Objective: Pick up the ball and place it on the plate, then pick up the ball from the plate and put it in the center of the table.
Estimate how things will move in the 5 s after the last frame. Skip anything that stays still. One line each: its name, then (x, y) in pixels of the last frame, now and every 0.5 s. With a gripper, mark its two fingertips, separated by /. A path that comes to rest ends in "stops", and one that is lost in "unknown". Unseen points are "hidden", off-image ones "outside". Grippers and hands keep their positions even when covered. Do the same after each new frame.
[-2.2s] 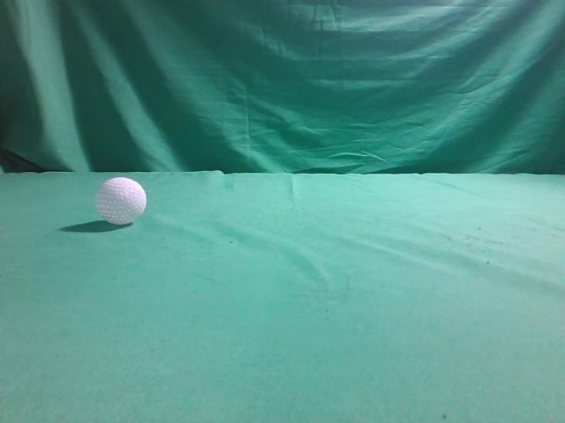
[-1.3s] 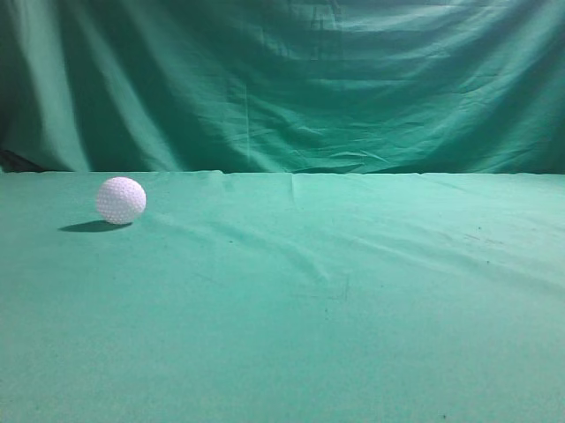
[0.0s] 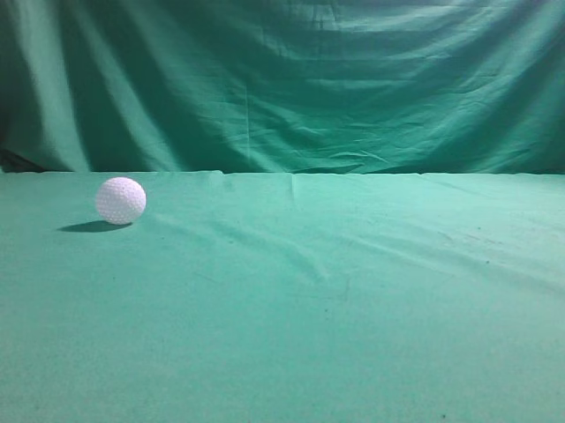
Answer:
white dimpled ball: (121, 201) (121, 201) (121, 201) (121, 201) (121, 201) (121, 201) (121, 197) (105, 159) (53, 85) hidden hidden
left gripper: outside outside outside outside (89, 157)/(163, 156) (104, 199)/(168, 203) (107, 199)/(161, 208) (91, 159)/(139, 170) (40, 85)/(91, 99) outside outside

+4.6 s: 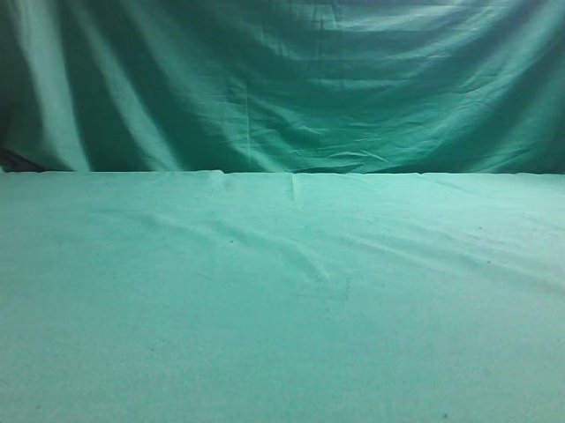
white dimpled ball: hidden hidden hidden hidden (166, 214) (289, 223) (370, 233) (387, 241) stops

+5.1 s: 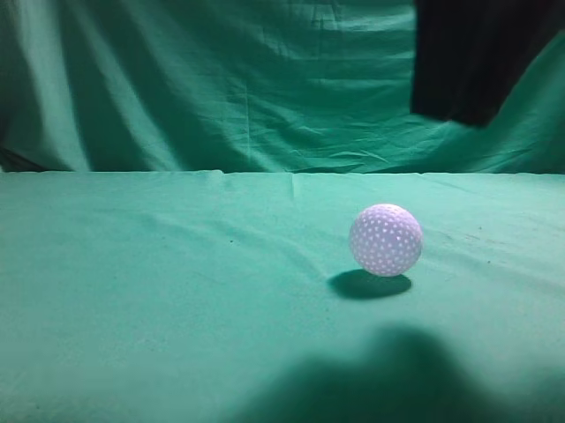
white dimpled ball: (386, 241) (386, 241) (393, 239) (349, 227) (272, 209) (203, 195) stops
right gripper: (430, 115)/(468, 121) (355, 215)/(447, 214) (363, 242)/(431, 239) (323, 239)/(377, 236) (249, 219)/(297, 217) (181, 200)/(225, 199) (179, 134)/(230, 135) outside outside outside outside

